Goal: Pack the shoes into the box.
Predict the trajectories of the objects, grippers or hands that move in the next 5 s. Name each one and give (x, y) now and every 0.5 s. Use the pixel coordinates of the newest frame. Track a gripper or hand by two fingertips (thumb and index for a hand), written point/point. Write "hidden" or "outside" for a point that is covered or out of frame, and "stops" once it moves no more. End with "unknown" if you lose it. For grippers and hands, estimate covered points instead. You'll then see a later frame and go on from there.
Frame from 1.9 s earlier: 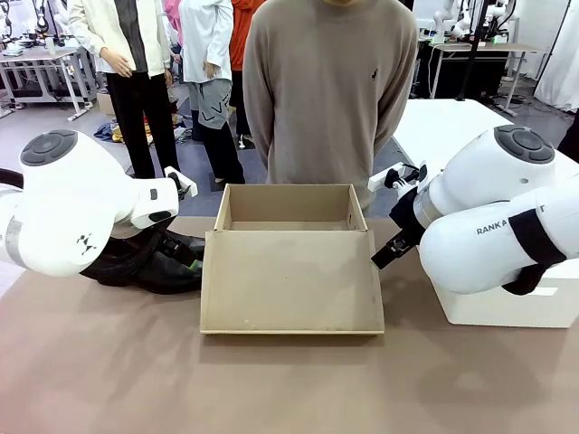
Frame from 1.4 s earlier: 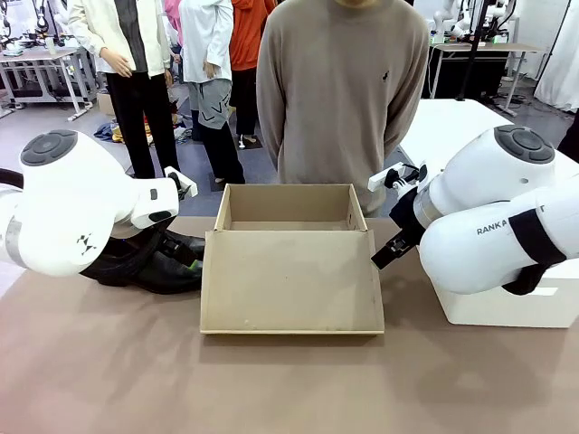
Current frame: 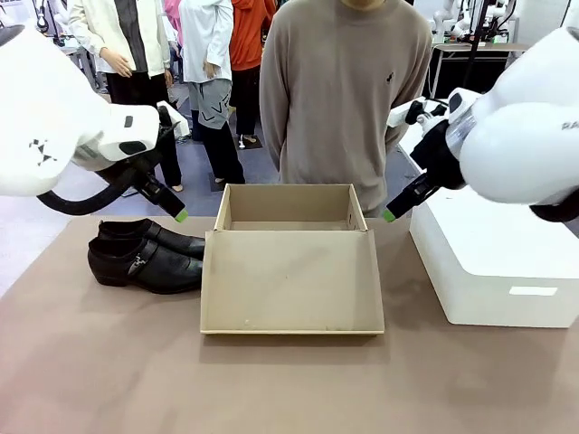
white tissue paper sheet: (496, 253) (496, 253) (496, 253) (496, 253) (496, 253) (479, 211) (436, 107) (405, 94) (376, 118) (309, 221) (295, 253)
hand on the left: outside outside outside outside outside outside (370, 147)/(378, 184) (395, 141)/(387, 174) (329, 121)/(330, 134) (242, 189)/(229, 198) (234, 208)/(222, 219)
hand on the right: outside outside outside (404, 173)/(408, 184) (469, 205)/(476, 217) (480, 195)/(488, 207) (432, 33)/(449, 42) (369, 9)/(379, 14) (347, 35)/(356, 40) (305, 143)/(312, 148) (297, 156)/(303, 165)
robot's left gripper: (183, 217)/(156, 195) (181, 191)/(169, 162) (176, 183)/(169, 156) (177, 185)/(169, 158) (176, 186)/(168, 158) (165, 186)/(162, 157) (129, 177)/(143, 150) (126, 177)/(141, 154) (126, 190)/(135, 169) stops
robot's right gripper: (414, 196)/(386, 217) (424, 169)/(409, 192) (423, 167)/(421, 192) (425, 170)/(421, 195) stops

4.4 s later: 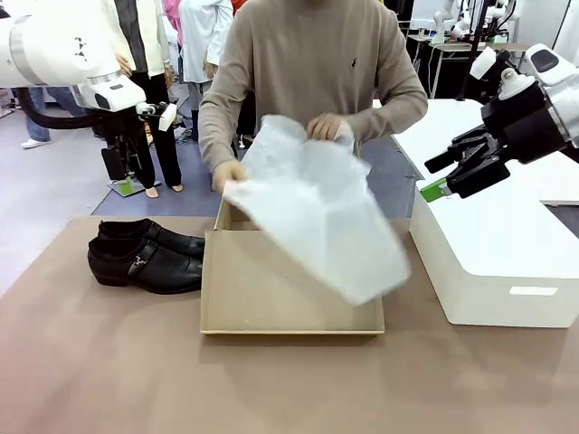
white tissue paper sheet: (315, 208) (296, 251) (291, 263) (292, 266) (292, 264) (291, 259) (291, 256) stops
hand on the left: (244, 180)/(232, 191) (235, 208)/(222, 217) (231, 208)/(220, 228) (268, 218)/(263, 242) (291, 230)/(288, 258) (296, 242)/(294, 274) (276, 261)/(271, 289) (233, 273)/(225, 289) (261, 214)/(252, 230) (248, 183)/(239, 191) (245, 182)/(236, 186)
hand on the right: (308, 136)/(316, 140) (297, 157)/(304, 165) (296, 151)/(302, 167) (305, 209)/(314, 222) (300, 232)/(308, 243) (283, 223)/(288, 234) (282, 226)/(287, 236) (299, 236)/(309, 247) (303, 210)/(309, 219) (311, 197)/(317, 204) (318, 195)/(325, 202)
robot's left gripper: (128, 192)/(137, 171) (128, 192)/(137, 171) (118, 201)/(129, 182) (118, 205)/(129, 189) (122, 207)/(131, 192) (123, 208)/(132, 193) (123, 217)/(133, 202) (127, 222)/(136, 206) (130, 226)/(138, 209) (131, 228)/(140, 212) (133, 235)/(143, 219)

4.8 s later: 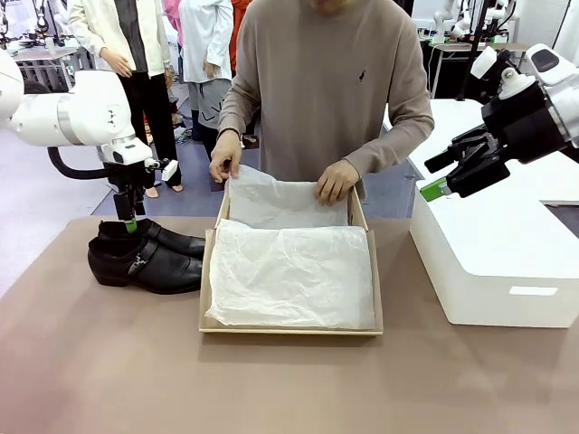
black leather shoe: (154, 241) (154, 241) (154, 241) (154, 241) (151, 235) (141, 219) (137, 192) (152, 176) (183, 171) (189, 170) (209, 171)
hand on the left: (234, 175)/(225, 178) (261, 193)/(252, 198) (259, 197)/(257, 202) (273, 162)/(265, 169) outside outside outside outside outside outside outside
hand on the right: (316, 195)/(322, 203) (321, 195)/(329, 201) (313, 202)/(321, 205) (312, 166)/(320, 174) outside outside outside outside outside outside outside
robot's left gripper: (133, 231)/(142, 215) (132, 239)/(142, 223) (133, 241)/(140, 230) (136, 238)/(138, 234) (136, 235)/(137, 235) (125, 213)/(125, 212) (109, 181)/(109, 180) (132, 166)/(132, 166) (166, 160)/(166, 159) (167, 161)/(167, 160) (177, 159)/(177, 159)

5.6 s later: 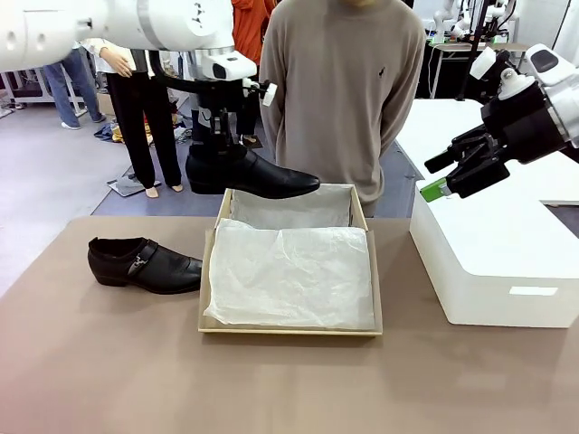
black leather shoe: (249, 174) (273, 183) (281, 191) (286, 199) (286, 207) (285, 213) (281, 228) stops
hand on the left: outside outside outside outside outside outside outside outside outside (290, 160)/(289, 165) (316, 147)/(319, 155)
hand on the right: outside outside outside outside outside outside outside outside outside (358, 161)/(356, 175) (361, 144)/(358, 155)
robot's left gripper: (228, 164)/(228, 163) (253, 173)/(253, 172) (260, 181)/(260, 180) (265, 190)/(265, 189) (264, 197)/(264, 197) (264, 206)/(264, 205) (264, 206)/(264, 198) (258, 188)/(259, 174) stops

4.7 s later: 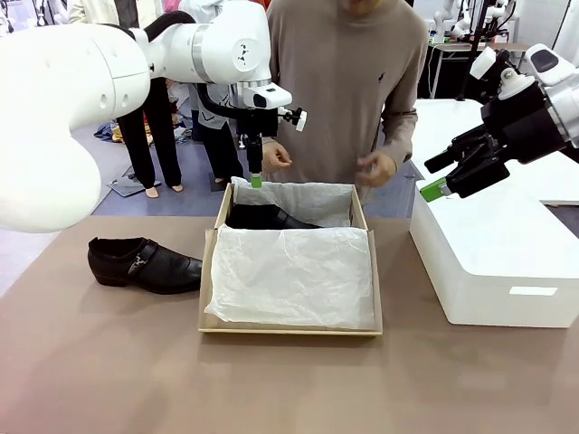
black leather shoe: (281, 228) (281, 228) (281, 228) (281, 228) (281, 228) (281, 228) (281, 228) (281, 228) (282, 226) (287, 214) (290, 218)
hand on the left: (290, 160)/(289, 165) (326, 133)/(330, 141) (345, 104)/(356, 112) (323, 114)/(332, 120) (276, 146)/(277, 152) (230, 179)/(223, 184) (239, 187)/(230, 195) (247, 195)/(237, 205) (256, 201)/(245, 212) (264, 200)/(254, 204) (256, 167)/(245, 177)
hand on the right: (358, 161)/(356, 175) (361, 150)/(361, 160) outside outside outside (356, 195)/(363, 209) (338, 196)/(345, 209) (320, 196)/(327, 209) (305, 199)/(313, 211) (306, 216)/(316, 222) (305, 225)/(315, 228)
robot's left gripper: (258, 186)/(259, 171) (258, 186)/(259, 171) (258, 186)/(259, 171) (240, 162)/(243, 146) (186, 164)/(193, 143) (201, 165)/(208, 145) (200, 163)/(207, 144) (173, 162)/(178, 141) (135, 173)/(140, 150) (130, 179)/(136, 157) (131, 178)/(136, 156)

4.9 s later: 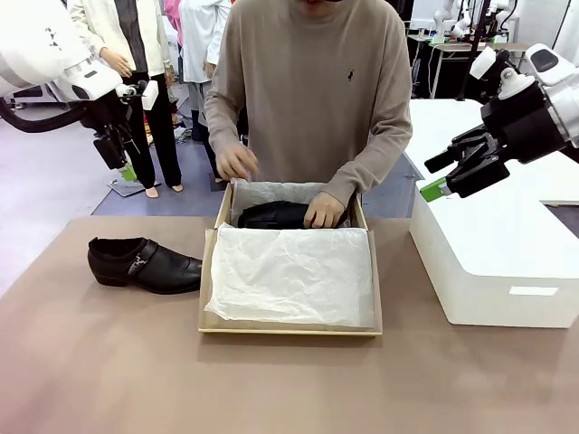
white tissue paper sheet: (290, 255) (290, 251) (290, 241) (290, 254) (290, 261) stops
hand on the left: (257, 167)/(247, 178) (252, 167)/(237, 174) (250, 171)/(233, 180) (267, 199)/(252, 210) (276, 221)/(258, 231) (282, 192)/(268, 206) (242, 150)/(236, 161) outside outside outside outside
hand on the right: (305, 225)/(315, 228) (304, 223)/(315, 227) (337, 160)/(327, 177) (316, 188)/(315, 208) (301, 208)/(309, 230) (307, 192)/(313, 222) (367, 155)/(368, 168) outside outside outside outside
robot's left gripper: (131, 178)/(136, 156) (131, 178)/(137, 156) (124, 197)/(134, 174) (116, 219)/(128, 196) (116, 219)/(128, 196) (117, 225)/(129, 202) (119, 240)/(132, 218) (119, 240)/(131, 218) (122, 246)/(133, 224) (122, 250)/(132, 229) (120, 257)/(131, 237)

